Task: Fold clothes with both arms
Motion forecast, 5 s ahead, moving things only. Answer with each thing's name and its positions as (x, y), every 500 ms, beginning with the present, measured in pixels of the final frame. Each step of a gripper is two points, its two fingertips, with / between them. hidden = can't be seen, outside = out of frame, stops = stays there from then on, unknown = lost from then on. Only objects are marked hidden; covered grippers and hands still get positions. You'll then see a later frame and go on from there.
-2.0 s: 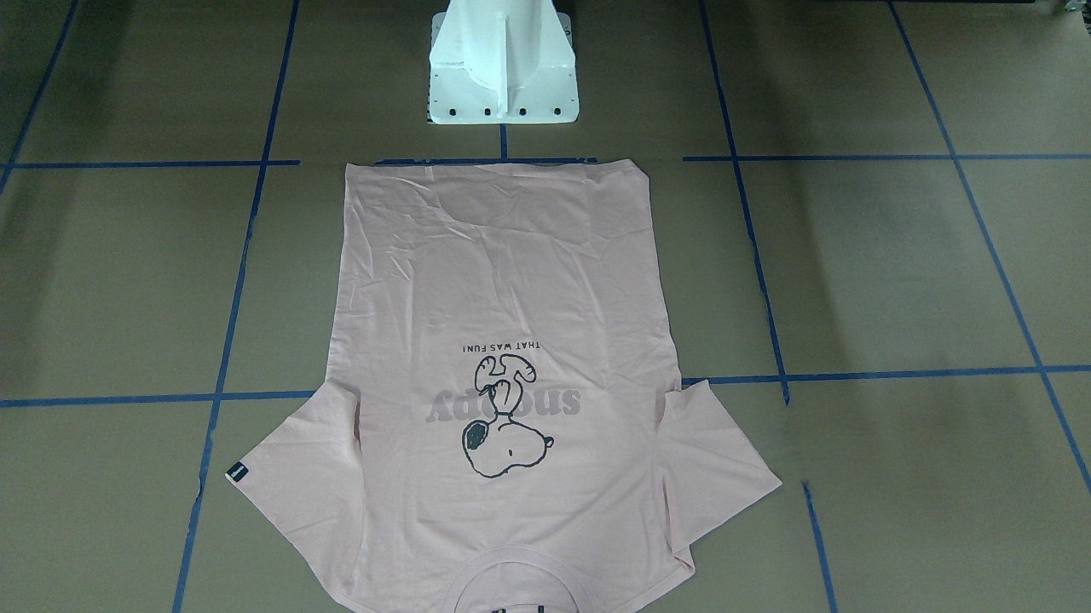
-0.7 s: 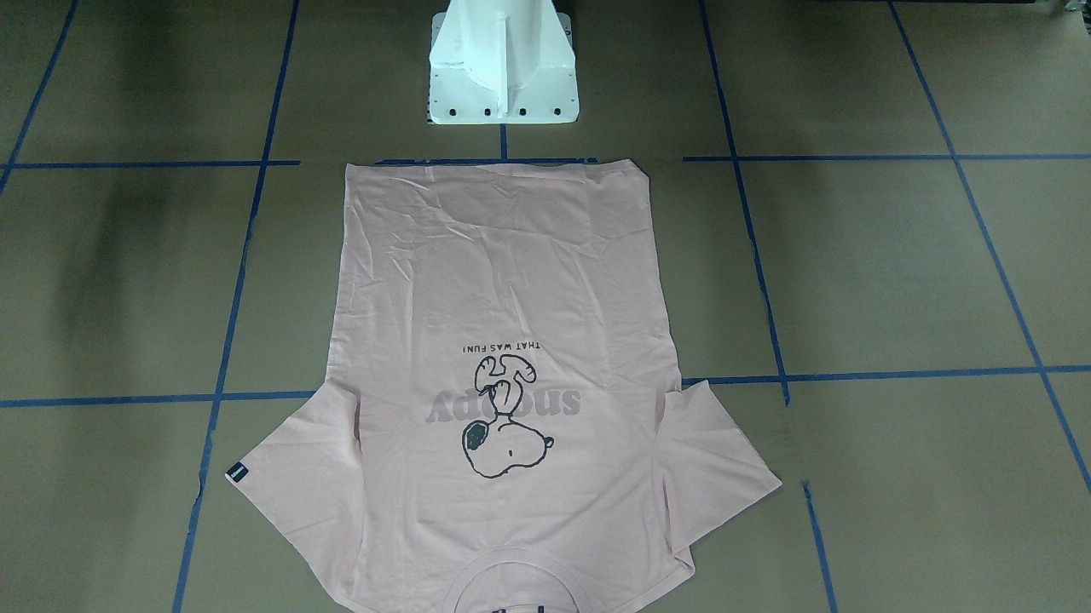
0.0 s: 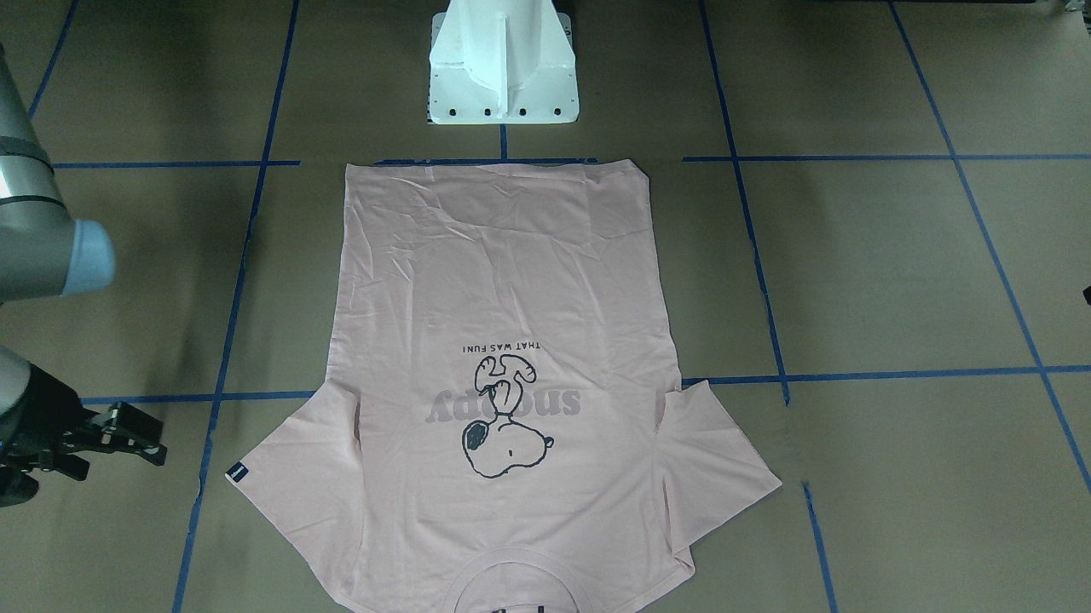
robot's left gripper: outside outside/(1079, 306) outside/(1077, 304) outside/(1077, 302) outside/(1080, 300) outside/(1077, 294) outside/(1078, 294) outside/(1080, 294) outside/(1079, 295) outside/(1063, 316) (973, 408)/(898, 400)
robot's right gripper: (160, 458)/(87, 473) (258, 458)/(189, 471) (267, 457)/(203, 468) (266, 466)/(204, 476) (269, 470)/(212, 479) (247, 478)/(245, 478) (282, 472)/(280, 472) (388, 452)/(387, 452) (440, 452)/(421, 459) (461, 431)/(398, 453) (427, 386)/(352, 400)

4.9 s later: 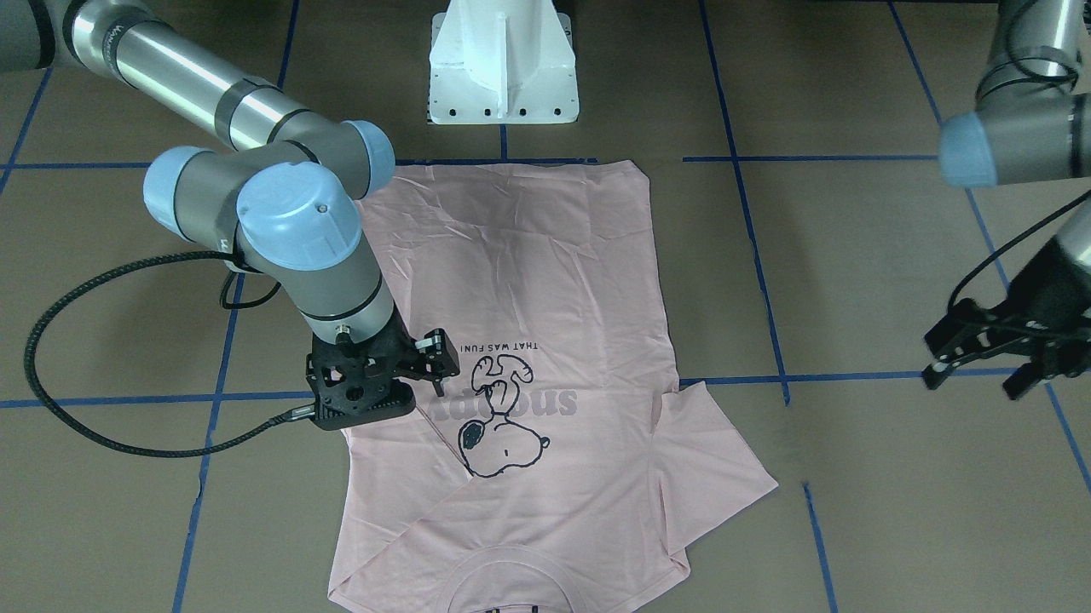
robot's left gripper: (1014, 396)/(937, 384) (841, 471)/(776, 474) (801, 480)/(741, 484) (789, 486)/(743, 489) (762, 492)/(758, 493) (712, 477)/(711, 477) (599, 490)/(599, 490) (571, 482)/(568, 482) (588, 438)/(528, 441) (660, 329)/(595, 326) (699, 281)/(635, 278)
robot's right gripper: (438, 392)/(366, 408) (382, 388)/(305, 397) (364, 394)/(287, 403) (360, 396)/(282, 404) (360, 397)/(282, 405) (358, 398)/(280, 406) (358, 398)/(280, 406) (354, 399)/(277, 406) (353, 395)/(276, 401) (334, 331)/(268, 332) (355, 228)/(299, 227)

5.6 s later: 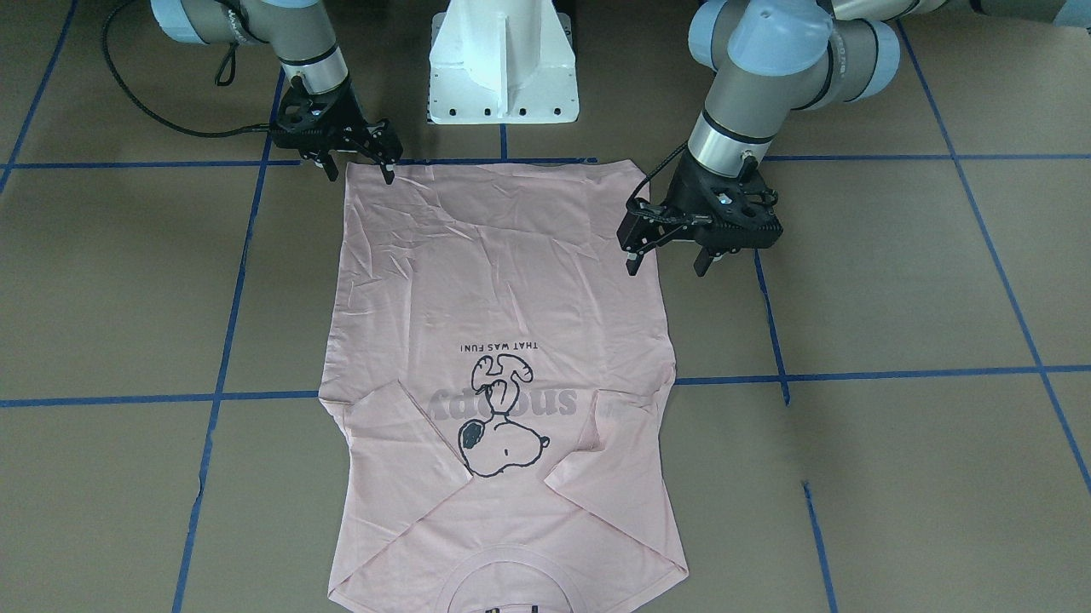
robot's left gripper: (695, 276)/(632, 274) (694, 276)/(632, 274) (694, 275)/(631, 273) (694, 275)/(631, 273) (692, 275)/(629, 272) (691, 276)/(628, 273) (682, 257)/(625, 262) (642, 189)/(596, 202) (639, 163)/(596, 179) (647, 164)/(607, 181) (655, 168)/(620, 184)
robot's right gripper: (389, 181)/(338, 179) (383, 185)/(332, 181) (382, 183)/(334, 179) (382, 179)/(337, 176) (370, 180)/(347, 178) (362, 174)/(361, 174) (366, 173)/(365, 173) stops

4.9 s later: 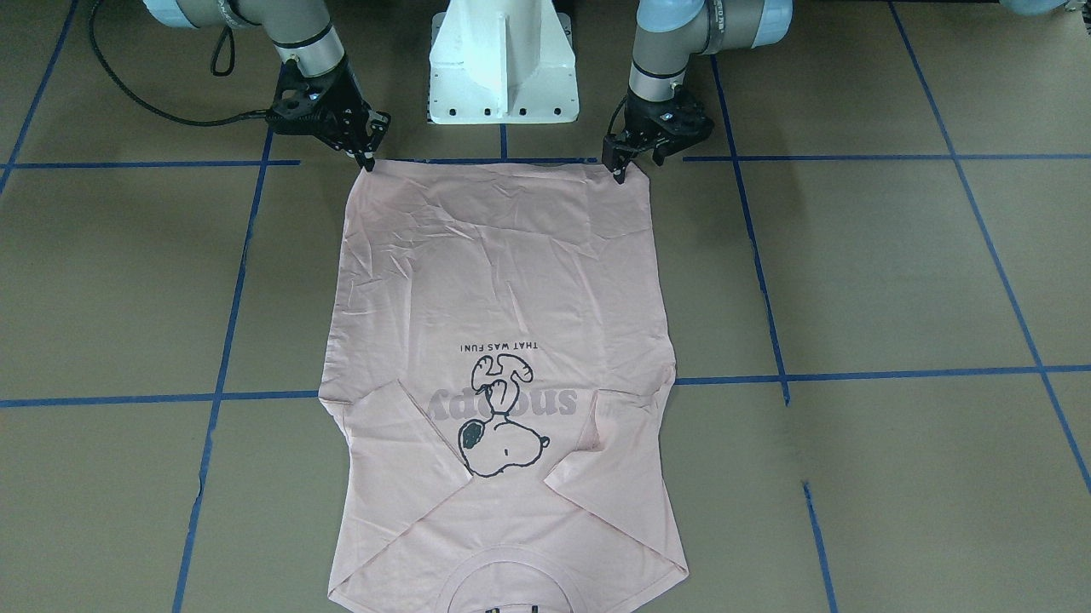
pink Snoopy T-shirt: (503, 395) (503, 395) (504, 392) (505, 388) (503, 311) (502, 284) (501, 286) (505, 335) (507, 355) stops
robot's left gripper: (655, 168)/(619, 184) (647, 172)/(624, 182) (633, 174)/(632, 174) (641, 151)/(640, 151) (635, 95)/(634, 95) (637, 52)/(637, 52) (638, 98)/(637, 98) (666, 195)/(666, 195) (703, 335)/(702, 336) (708, 384)/(707, 384) (694, 388)/(694, 389)
robot's right gripper: (370, 168)/(369, 168) (370, 169)/(369, 169) (368, 169)/(367, 169) (364, 153)/(363, 153) (350, 89)/(349, 89) (327, 50)/(326, 50) (339, 113)/(338, 113) (332, 240)/(331, 240) (326, 362)/(325, 362) (325, 412)/(323, 412) (329, 432)/(328, 432)

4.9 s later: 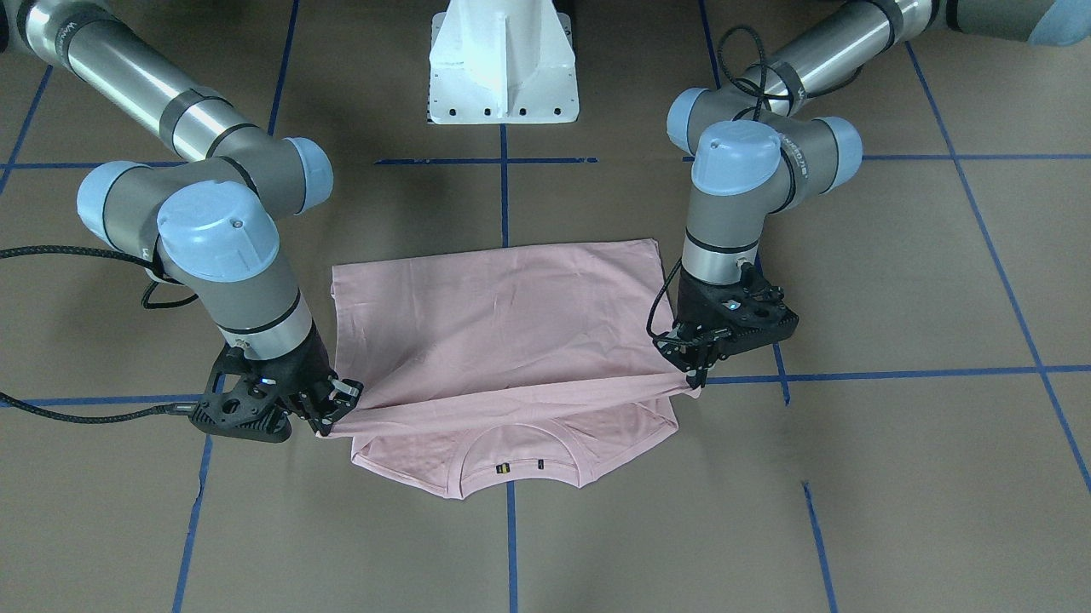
pink Snoopy T-shirt: (508, 361) (508, 361) (508, 361) (508, 361) (508, 361) (508, 361) (508, 361) (508, 361) (495, 350) (462, 320) (428, 290)
robot's left gripper: (696, 388)/(695, 389) (697, 389)/(694, 390) (704, 378)/(664, 392) (688, 349)/(630, 365) (653, 312)/(594, 321) (643, 304)/(585, 313) (640, 301)/(582, 310) (639, 300)/(580, 307) (638, 299)/(580, 307) (636, 298)/(577, 305) (630, 293)/(571, 299)
robot's right gripper: (328, 429)/(326, 429) (339, 440)/(338, 440) (350, 440)/(322, 439) (368, 410)/(303, 407) (362, 329)/(305, 323) (362, 299)/(307, 293) (369, 289)/(315, 283) (372, 285)/(325, 280) (350, 285)/(346, 285) (339, 272)/(339, 272) (306, 191)/(306, 191)

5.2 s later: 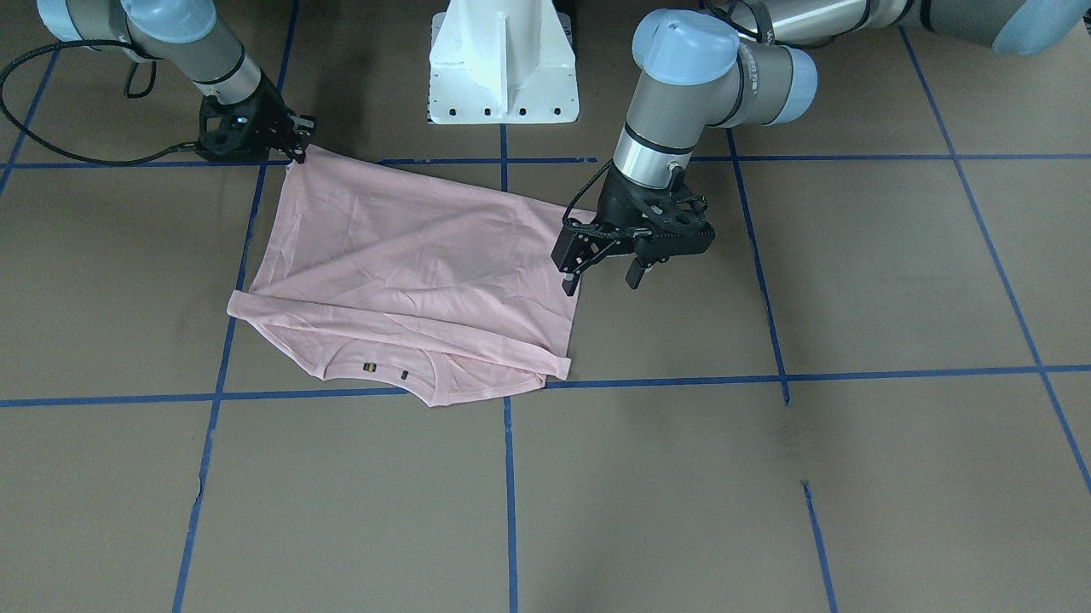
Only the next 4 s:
pink Snoopy T-shirt: (416, 279) (411, 266) (406, 253) (402, 243) stops
robot's left gripper: (628, 290)/(568, 295) (615, 275)/(556, 278) (595, 245)/(540, 250) (600, 219)/(553, 237) (597, 206)/(553, 226) (594, 205)/(552, 224) (585, 212)/(560, 223) (584, 213)/(562, 223) (574, 219)/(572, 220)
robot's right gripper: (302, 159)/(302, 159) (323, 89)/(321, 89) (372, 101)/(327, 103) (370, 143)/(318, 147) (366, 151)/(314, 156) stops

